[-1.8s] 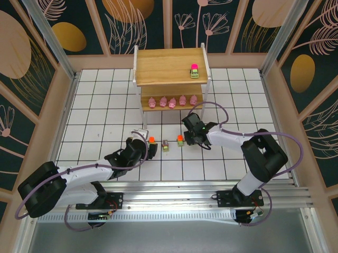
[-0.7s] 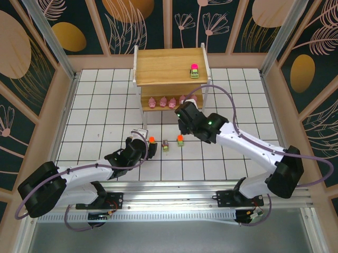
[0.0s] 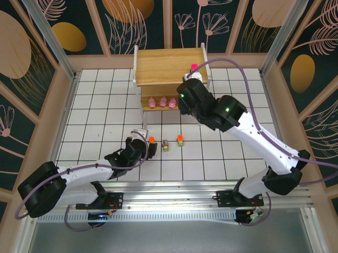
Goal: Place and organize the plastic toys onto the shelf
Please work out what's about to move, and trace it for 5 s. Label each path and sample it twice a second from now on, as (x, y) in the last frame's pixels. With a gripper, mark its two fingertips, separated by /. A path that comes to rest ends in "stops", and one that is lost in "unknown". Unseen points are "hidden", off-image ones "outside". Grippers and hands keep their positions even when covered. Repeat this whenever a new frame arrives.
robot's right gripper: (184, 98)/(189, 97) (176, 72)/(182, 71) (178, 69)/(183, 68) (179, 71)/(185, 70) (182, 70)/(187, 69) (183, 68)/(188, 67) (182, 68)/(187, 67) (182, 68)/(187, 67) (180, 65)/(187, 64) (179, 65)/(187, 64) (180, 63)/(190, 62)

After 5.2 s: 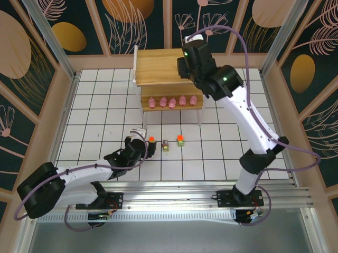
robot's left gripper: (137, 138)/(152, 141) (136, 137)/(152, 141) (143, 134)/(158, 135) (142, 137)/(157, 137) (143, 139)/(158, 139) (145, 139)/(157, 139) (144, 140)/(156, 139) (144, 141)/(156, 141) (145, 143)/(155, 143) (148, 142)/(154, 142) (148, 141)/(153, 140)
robot's right gripper: (183, 62)/(194, 60) (195, 93)/(206, 91) (201, 127)/(210, 126) (201, 139)/(209, 139) (204, 142)/(212, 143) stops

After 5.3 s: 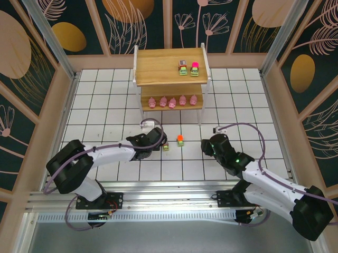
robot's left gripper: (148, 138)/(153, 138) (154, 127)/(159, 127) (159, 111)/(165, 111) (168, 91)/(175, 91) (167, 68)/(174, 68) (169, 69)/(175, 69) (167, 68)/(173, 68) (168, 69)/(174, 69) (168, 70)/(176, 70) (168, 70)/(177, 70) (164, 69)/(174, 69)

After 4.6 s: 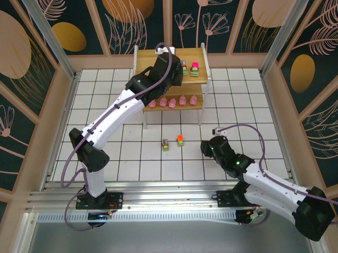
robot's left gripper: (168, 69)/(177, 69) (164, 72)/(175, 73) (165, 103)/(176, 105) (156, 128)/(166, 130) (158, 136)/(167, 137) (156, 143)/(165, 143) (154, 145)/(162, 146) (152, 146)/(161, 147) (150, 148)/(159, 148) stops
robot's right gripper: (204, 142)/(212, 142) (204, 142)/(212, 142) (202, 143)/(210, 143) (198, 144)/(207, 143) (198, 143)/(206, 143) (191, 141)/(200, 140) (179, 138)/(189, 137) (176, 139)/(185, 138) (175, 140)/(184, 138) (176, 141)/(184, 140) (177, 142)/(183, 141)

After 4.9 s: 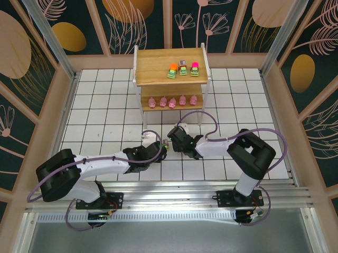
robot's right gripper: (177, 142)/(183, 141) (177, 142)/(182, 142) (174, 135)/(179, 135) (168, 121)/(173, 120) (159, 101)/(165, 100) (150, 81)/(156, 80) (151, 72)/(157, 72) (155, 74)/(160, 73) (158, 72)/(163, 71) (156, 73)/(163, 71) (155, 68)/(163, 67)

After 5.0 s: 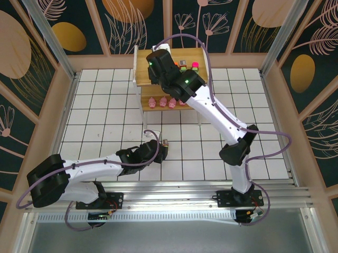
robot's left gripper: (155, 146)/(165, 148) (155, 146)/(165, 148) (155, 146)/(165, 148) (155, 143)/(165, 145) (152, 135)/(162, 136) (145, 129)/(154, 130) (144, 121)/(154, 121) (145, 123)/(154, 123) (144, 127)/(153, 127) stops
robot's right gripper: (155, 68)/(163, 67) (157, 68)/(162, 67) (157, 69)/(162, 68) (157, 70)/(163, 69) (161, 71)/(166, 70) (173, 100)/(178, 98) (175, 120)/(179, 118) (185, 147)/(189, 146) (182, 155)/(186, 154) (179, 151)/(185, 149) (176, 149)/(185, 146)

